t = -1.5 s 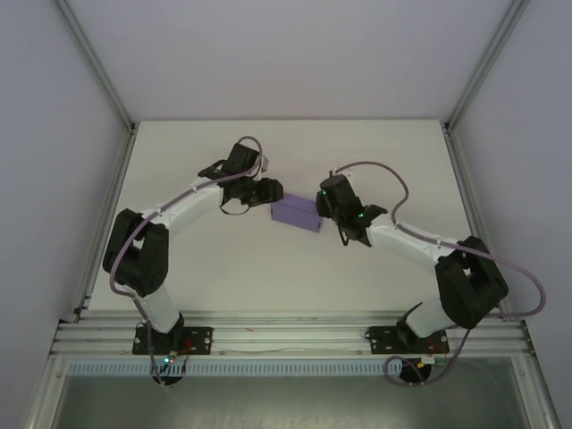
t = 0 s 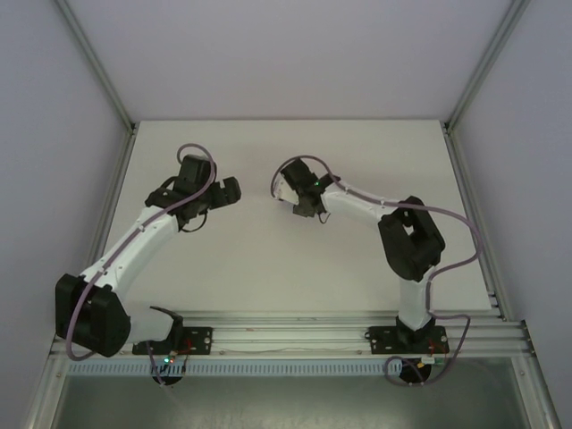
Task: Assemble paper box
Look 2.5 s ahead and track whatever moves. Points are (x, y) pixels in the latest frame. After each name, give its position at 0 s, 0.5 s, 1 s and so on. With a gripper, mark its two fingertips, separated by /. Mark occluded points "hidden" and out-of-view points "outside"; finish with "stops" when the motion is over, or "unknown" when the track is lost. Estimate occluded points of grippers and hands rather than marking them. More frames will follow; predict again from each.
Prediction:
robot's left gripper: (201, 195)/(233, 188) (199, 197)/(230, 190) (183, 195)/(216, 188) (164, 205)/(197, 200) (159, 202)/(190, 196) (162, 197)/(193, 192)
robot's right gripper: (300, 207)/(301, 194) (309, 223)/(304, 193) (332, 217)/(350, 187) (371, 207)/(403, 201) (382, 200)/(413, 200) (387, 194)/(417, 197)

